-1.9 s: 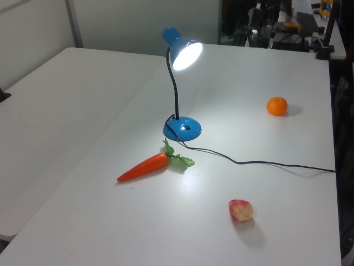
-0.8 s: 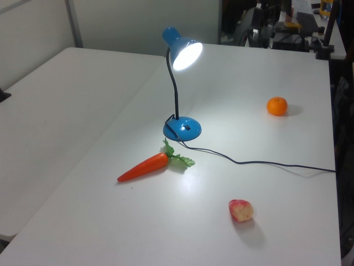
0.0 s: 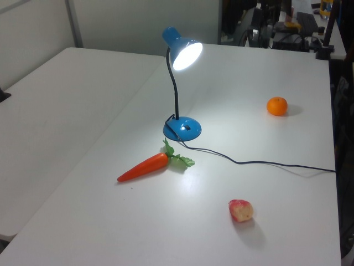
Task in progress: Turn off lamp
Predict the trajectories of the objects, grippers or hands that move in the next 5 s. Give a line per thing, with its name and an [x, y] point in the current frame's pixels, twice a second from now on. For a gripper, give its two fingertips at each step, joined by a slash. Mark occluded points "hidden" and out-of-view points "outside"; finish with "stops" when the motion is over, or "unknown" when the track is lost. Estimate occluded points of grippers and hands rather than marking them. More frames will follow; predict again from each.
gripper: [268, 36]/[256, 41] [261, 38]/[249, 43] [254, 42]/[249, 43] [258, 42]/[258, 42] [255, 48]/[255, 48] [246, 61]/[246, 61] [228, 82]/[228, 82] [213, 98]/[213, 98] [202, 106]/[201, 106] [198, 110]/[198, 110] [194, 113]/[194, 113]

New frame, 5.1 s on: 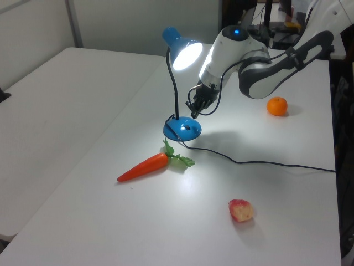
gripper: [194, 116]/[194, 116] [193, 122]/[193, 122] [189, 124]/[189, 124] [189, 129]/[189, 130] [189, 129]/[189, 129] [189, 131]/[189, 131] [190, 130]/[189, 131] [199, 116]/[199, 117] [220, 104]/[219, 105] [240, 83]/[239, 84] [255, 53]/[251, 56]

